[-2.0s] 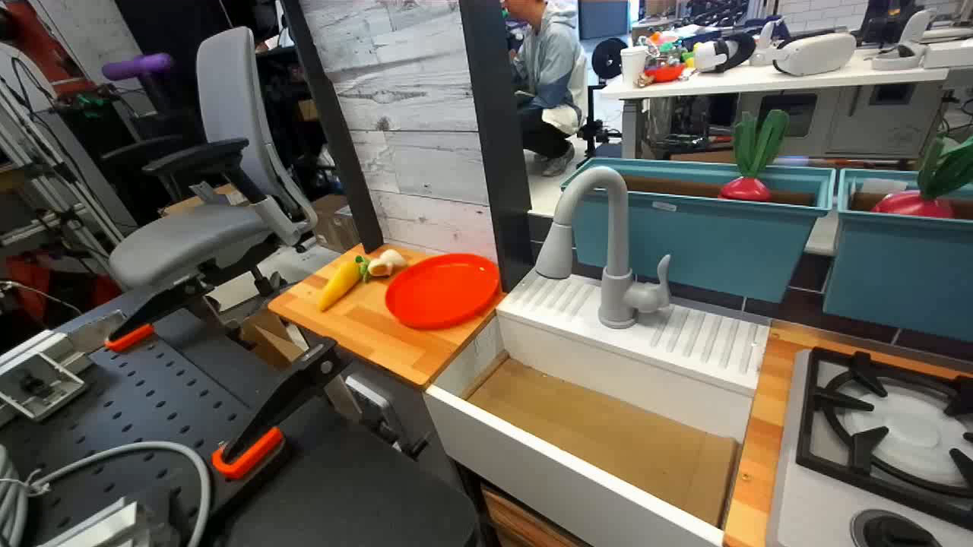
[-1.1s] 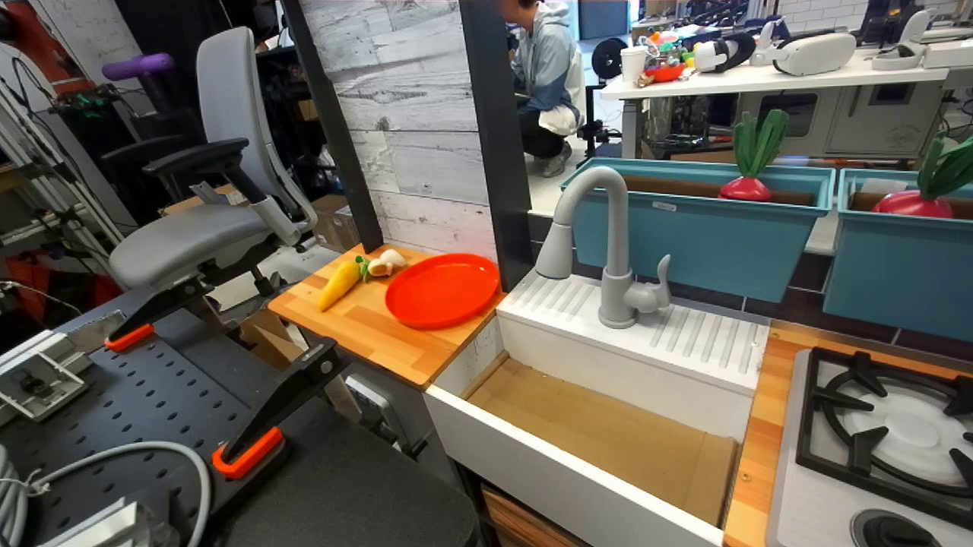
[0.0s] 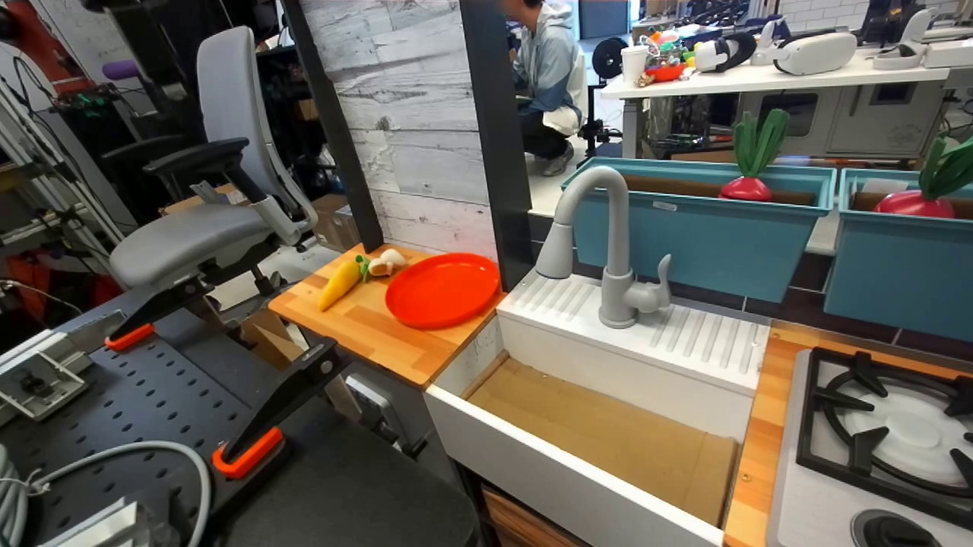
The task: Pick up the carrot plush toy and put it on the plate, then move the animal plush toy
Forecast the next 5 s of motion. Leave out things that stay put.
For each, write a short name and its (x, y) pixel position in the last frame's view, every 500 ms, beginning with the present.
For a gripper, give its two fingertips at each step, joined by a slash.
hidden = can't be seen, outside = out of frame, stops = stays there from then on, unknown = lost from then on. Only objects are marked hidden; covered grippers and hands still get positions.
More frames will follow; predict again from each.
carrot plush toy: (342, 281) (342, 281) (342, 281) (342, 281) (340, 272) (338, 263) (341, 255) (378, 256) (416, 257) (434, 266) (444, 279)
gripper: (196, 122)/(198, 119) (281, 205)/(274, 193) (312, 251)/(302, 239) (330, 278)/(319, 266) (348, 292)/(339, 284) (348, 281)/(345, 279) (337, 257)/(336, 256) (369, 244)/(368, 242) (414, 262)/(414, 259) (436, 280)/(437, 277) (439, 290)/(441, 276)

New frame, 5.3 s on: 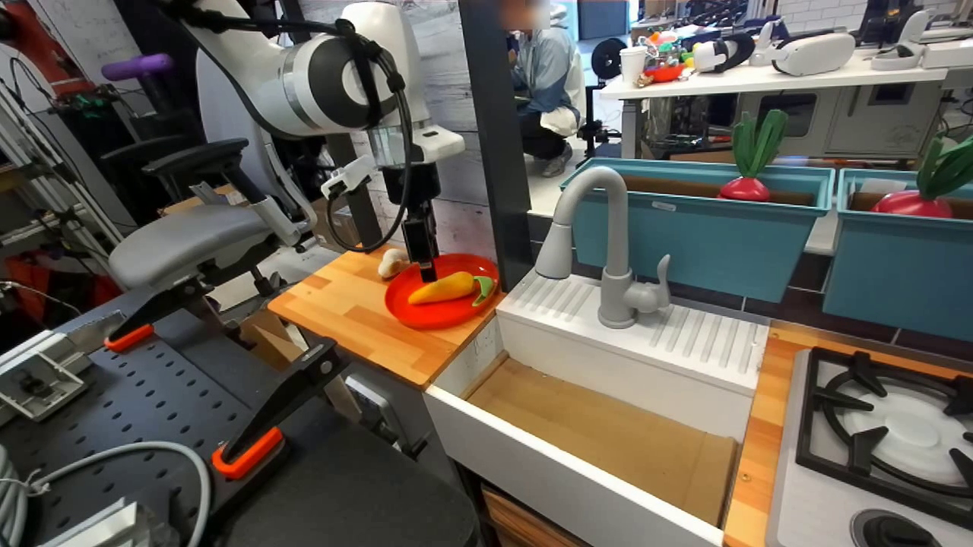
carrot plush toy: (452, 287) (452, 287) (452, 287) (452, 287) (452, 287) (452, 287) (421, 274) (415, 262) (421, 261) (425, 265) (427, 267)
white and brown animal plush toy: (394, 263) (394, 263) (394, 263) (394, 263) (392, 266) (390, 268) (385, 267) (383, 264) (367, 260) (344, 255) (332, 261)
red plate: (442, 290) (442, 290) (442, 290) (442, 290) (442, 290) (442, 290) (423, 278) (421, 272) (426, 278) (430, 286) (432, 290)
gripper: (431, 281)/(434, 260) (399, 253)/(394, 233) (375, 252)/(366, 234) (383, 258)/(374, 241) (391, 266)/(383, 251) (398, 274)/(389, 259) (400, 272)/(395, 266) (400, 268)/(399, 266) (400, 259)/(398, 257) (374, 246)/(372, 245) (330, 267)/(328, 266)

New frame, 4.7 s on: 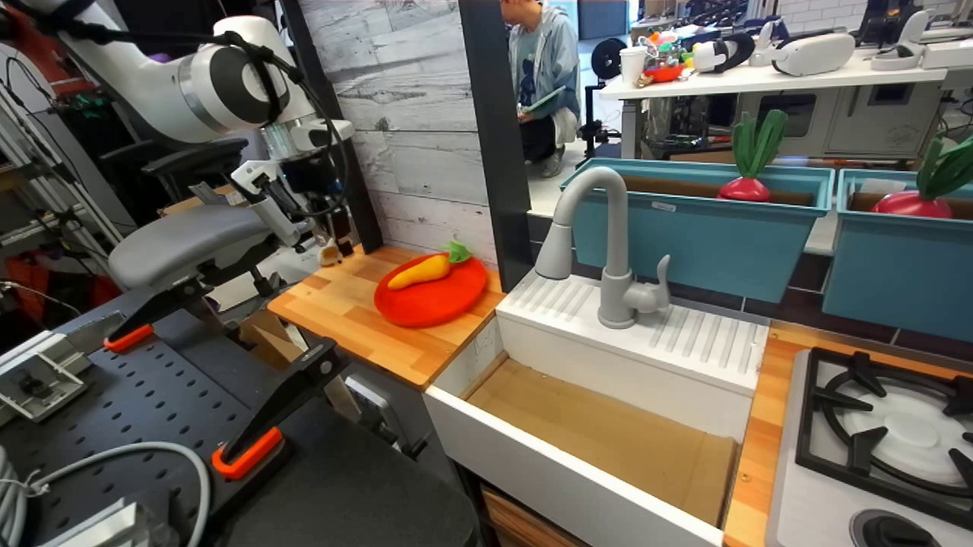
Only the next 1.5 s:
white and brown animal plush toy: (333, 252) (332, 269) (331, 286) (330, 298)
gripper: (349, 253)/(347, 252) (329, 278)/(326, 277) (339, 293)/(332, 290) (344, 286)/(328, 281)

